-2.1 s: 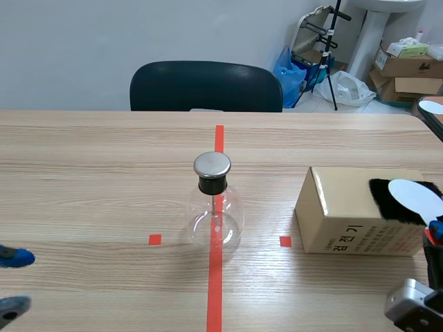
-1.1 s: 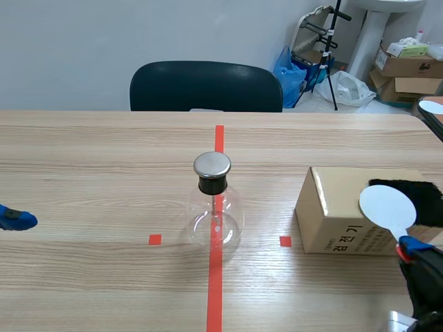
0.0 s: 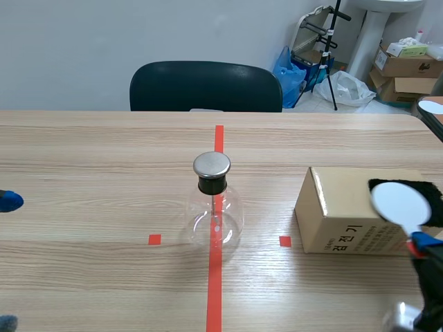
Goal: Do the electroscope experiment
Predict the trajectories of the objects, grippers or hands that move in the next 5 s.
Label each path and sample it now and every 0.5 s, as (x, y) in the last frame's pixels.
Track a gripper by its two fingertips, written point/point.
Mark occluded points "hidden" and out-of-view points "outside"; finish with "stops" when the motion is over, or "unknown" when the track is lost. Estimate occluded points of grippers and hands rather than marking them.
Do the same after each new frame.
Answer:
white plastic paddle: (402, 206) (440, 207) (433, 205) (437, 210) (435, 212) (408, 211) (408, 217) (436, 215) (432, 214) (420, 213) (415, 190)
robot's right gripper: (416, 245)/(417, 244) (442, 246)/outside (439, 247)/(440, 246) (400, 258)/(401, 258) (417, 257)/(418, 256) outside (436, 261)/(437, 260) (413, 259)/(413, 258) (426, 257)/(427, 256) (421, 258)/(422, 258) (432, 234)/(432, 233)

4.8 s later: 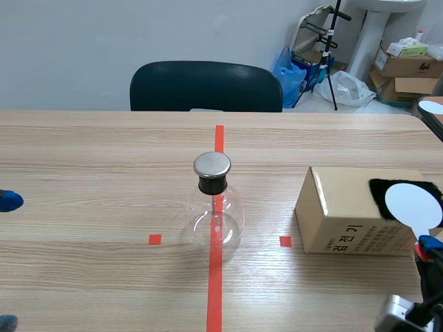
white plastic paddle: (415, 209) (415, 160) (373, 117) (332, 111) (305, 129) (296, 148) (293, 149) stops
robot's left gripper: (18, 208)/(9, 315) (18, 208)/(9, 315) (18, 208)/(9, 315) (18, 208)/(9, 315) (20, 211)/(12, 317) (31, 216)/(30, 291) (152, 248)/(152, 248) (166, 229)/(166, 229) stops
robot's right gripper: (424, 249)/(424, 248) (427, 194)/(428, 193) (382, 151)/(383, 150) (336, 143)/(337, 142) (307, 161)/(308, 160) (298, 179)/(299, 178) (295, 180)/(296, 179) stops

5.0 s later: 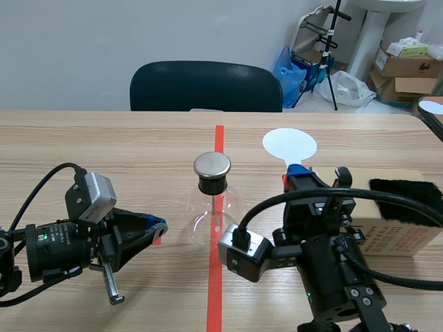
white plastic paddle: (290, 147) (290, 147) (290, 147) (290, 147) (290, 147) (290, 147) (260, 150) (240, 156) (220, 162) (222, 161) (239, 155)
robot's right gripper: (293, 177)/(293, 176) (293, 177)/(293, 176) (293, 177)/(293, 176) (293, 177)/(293, 176) (293, 177)/(293, 176) (293, 177)/(293, 176) (265, 182)/(265, 181) (228, 197)/(228, 196) (228, 197)/(228, 196) (228, 197)/(228, 196) (241, 190)/(242, 189)

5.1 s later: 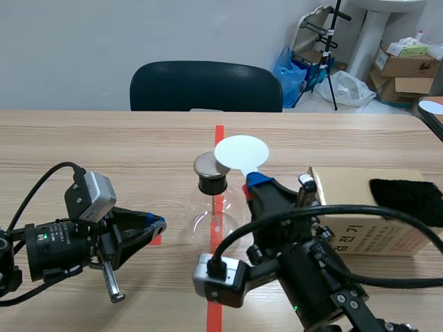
white plastic paddle: (242, 154) (310, 148) (326, 147) (280, 151) (229, 159) (214, 164) (212, 165) (213, 164) (238, 156) (305, 148) (323, 147)
robot's right gripper: (255, 185)/(255, 184) (316, 176)/(316, 175) (327, 176)/(327, 175) (286, 178)/(286, 177) (240, 191)/(240, 190) (228, 196)/(228, 196) (228, 196)/(228, 196) (228, 196)/(228, 196) (248, 188)/(248, 187) (311, 176)/(311, 175) (323, 176)/(323, 175)

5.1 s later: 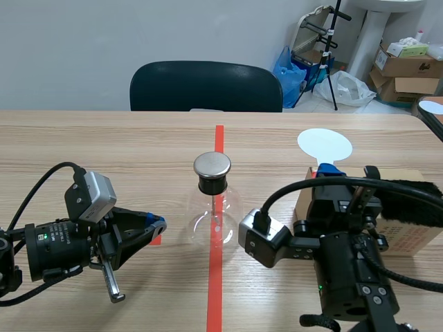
white plastic paddle: (325, 147) (325, 147) (325, 147) (325, 147) (325, 147) (325, 147) (325, 147) (325, 147) (291, 151) (249, 157) (220, 161)
robot's right gripper: (323, 176)/(323, 175) (323, 176)/(323, 175) (323, 176)/(323, 175) (323, 176)/(323, 175) (323, 176)/(323, 175) (323, 176)/(323, 175) (323, 176)/(323, 175) (323, 176)/(323, 175) (312, 176)/(313, 175) (258, 184)/(258, 183) (235, 193)/(235, 192)

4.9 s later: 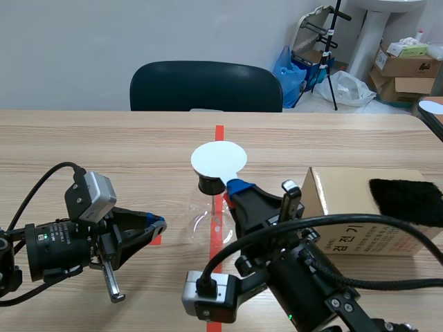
white plastic paddle: (220, 161) (220, 161) (220, 161) (220, 161) (220, 161) (220, 161) (220, 161) (221, 161) (222, 161) (259, 152) (308, 147)
robot's right gripper: (235, 193)/(235, 192) (235, 193)/(235, 192) (235, 193)/(235, 192) (235, 193)/(235, 192) (235, 193)/(235, 192) (235, 193)/(235, 192) (235, 193)/(235, 192) (235, 193)/(235, 192) (235, 193)/(235, 192) (266, 182)/(266, 181) (311, 176)/(312, 175)

